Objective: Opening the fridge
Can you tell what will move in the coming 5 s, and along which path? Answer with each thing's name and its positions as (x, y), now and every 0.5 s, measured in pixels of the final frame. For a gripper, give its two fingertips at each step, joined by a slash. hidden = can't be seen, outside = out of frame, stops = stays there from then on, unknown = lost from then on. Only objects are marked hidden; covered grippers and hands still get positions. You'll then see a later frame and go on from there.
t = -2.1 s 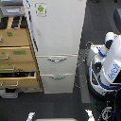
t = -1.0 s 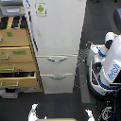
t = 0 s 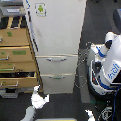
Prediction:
robot's right gripper: (41, 88)/(48, 94) (38, 71)/(46, 76) (34, 57)/(42, 61) (33, 54)/(41, 58) (34, 50)/(42, 53) (34, 46)/(42, 48) (31, 42)/(40, 42) (31, 38)/(39, 37) (31, 36)/(37, 36) (32, 38)/(36, 37) (32, 40)/(34, 40)

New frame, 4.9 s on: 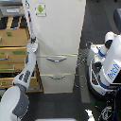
white fridge door: (56, 26) (55, 27) (54, 29) (53, 31) (54, 34) (57, 38) (62, 42) (69, 46) (80, 48) (87, 48) (96, 47)
robot's right gripper: (33, 40)/(34, 40) (32, 41)/(34, 41) (33, 51)/(35, 51) (33, 62)/(35, 63) (33, 66)/(35, 68) (25, 64)/(30, 68) (40, 58)/(47, 65) (40, 52)/(46, 61) (44, 49)/(50, 60) (59, 49)/(64, 65) (88, 53)/(94, 72)

